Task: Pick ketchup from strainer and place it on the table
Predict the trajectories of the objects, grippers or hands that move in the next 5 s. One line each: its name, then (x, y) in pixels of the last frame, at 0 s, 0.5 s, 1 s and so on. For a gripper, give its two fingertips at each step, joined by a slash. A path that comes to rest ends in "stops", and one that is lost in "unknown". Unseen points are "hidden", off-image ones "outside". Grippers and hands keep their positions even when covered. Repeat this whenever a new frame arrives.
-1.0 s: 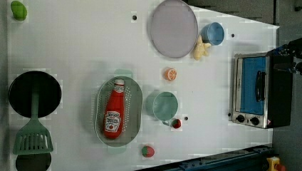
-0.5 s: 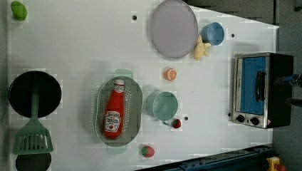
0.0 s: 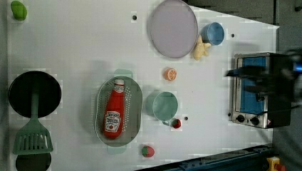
red ketchup bottle: (114, 111) (114, 111) (114, 111) (114, 111) (114, 111) (119, 112) (125, 112) (131, 92) (177, 68) (222, 55) (224, 64)
black robot gripper: (225, 74)/(243, 88) (150, 100)/(156, 107) (126, 116)/(133, 120) (114, 120)/(125, 123) (105, 120)/(121, 122) (109, 120)/(125, 122) (114, 119)/(131, 121) (119, 98)/(135, 101) (166, 70)/(182, 81) (214, 53)/(227, 66) (217, 62)/(229, 72)

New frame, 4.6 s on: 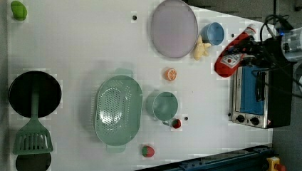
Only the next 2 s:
red ketchup bottle: (234, 53) (220, 68) (205, 82) (191, 92) (192, 88)
black robot gripper: (227, 50)/(240, 63) (213, 66)/(225, 76) (199, 81)/(212, 89) (200, 81)/(213, 89) (228, 62)/(244, 74)

